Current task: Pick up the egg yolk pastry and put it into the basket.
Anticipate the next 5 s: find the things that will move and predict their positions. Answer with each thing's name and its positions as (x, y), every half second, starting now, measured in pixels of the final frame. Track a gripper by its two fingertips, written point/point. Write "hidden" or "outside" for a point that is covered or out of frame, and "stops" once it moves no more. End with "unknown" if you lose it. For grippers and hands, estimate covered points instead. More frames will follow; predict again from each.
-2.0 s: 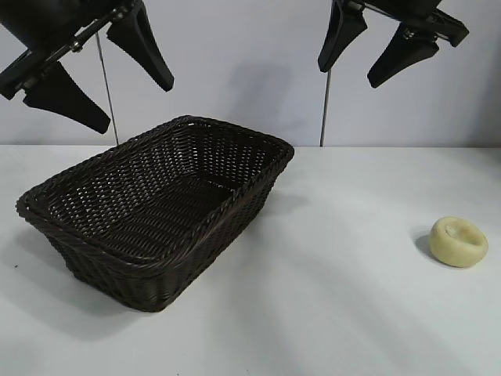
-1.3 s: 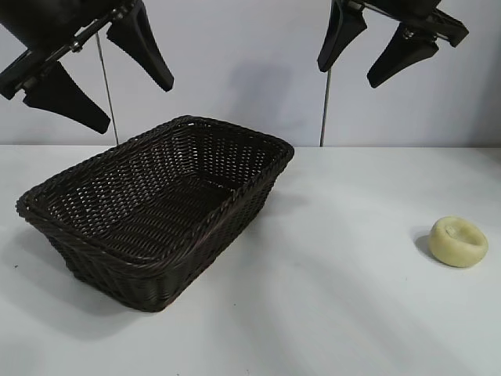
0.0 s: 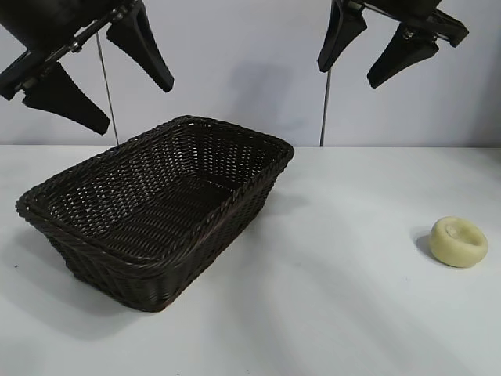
dark wicker basket: (155, 210) (155, 210) (155, 210) (155, 210) (155, 210) (155, 210) (155, 210) (169, 204) (185, 196) (188, 188) (214, 202)
robot's left gripper: (125, 130)/(168, 103) (125, 130)/(168, 103) (100, 118)/(148, 85) (21, 187)/(82, 148) (17, 242)/(70, 196) (52, 263)/(101, 219) (70, 282)/(106, 249) (84, 273)/(92, 265) (88, 260)/(96, 253) (86, 223)/(95, 217) (87, 228)/(96, 223)

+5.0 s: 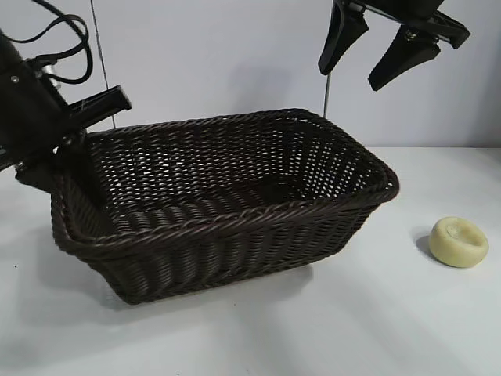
dark wicker basket: (217, 204) (233, 197) (225, 192) (225, 219) (228, 224) stops
robot's left gripper: (93, 223)/(102, 219) (129, 188)/(137, 186) (127, 177)/(134, 176) (134, 208)/(140, 206) (131, 215)/(155, 208) (107, 168)/(141, 160) (79, 85)/(116, 74) (116, 120)/(153, 97) (123, 140)/(160, 116) stops
robot's right gripper: (327, 80)/(361, 92) (328, 82)/(362, 94) (328, 82)/(362, 94) (328, 82)/(362, 94) (328, 82)/(362, 94) (328, 83)/(362, 94) (328, 83)/(362, 94) (328, 83)/(362, 94) (328, 83)/(362, 94) (328, 83)/(362, 95) (421, 101)/(458, 111)

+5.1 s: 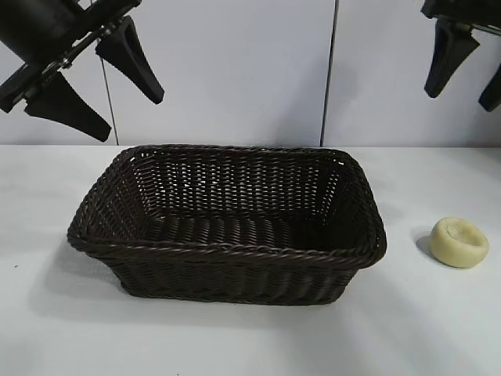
yellow egg yolk pastry: (458, 242) (458, 242) (458, 242) (457, 243) (456, 230) (461, 184) (465, 138) (440, 120) (368, 121) (290, 142) (269, 203)
robot's right gripper: (434, 102)/(472, 112) (461, 121)/(499, 129) (473, 208)/outside (458, 239)/(498, 247) (453, 265)/(487, 272) (462, 259)/(479, 263) (463, 160)/(479, 164) (442, 128)/(457, 134) (363, 135)/(377, 140) (277, 155)/(292, 159) (259, 209)/(275, 212)

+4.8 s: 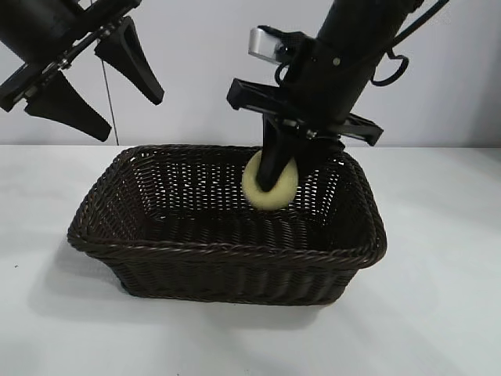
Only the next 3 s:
yellow egg yolk pastry: (270, 180) (268, 235) stops
robot's right gripper: (261, 194)/(275, 197) (251, 206)/(280, 211) (237, 167)/(273, 176) (272, 115)/(307, 124) (328, 94)/(362, 101) (354, 126)/(391, 131) (352, 126)/(389, 131)

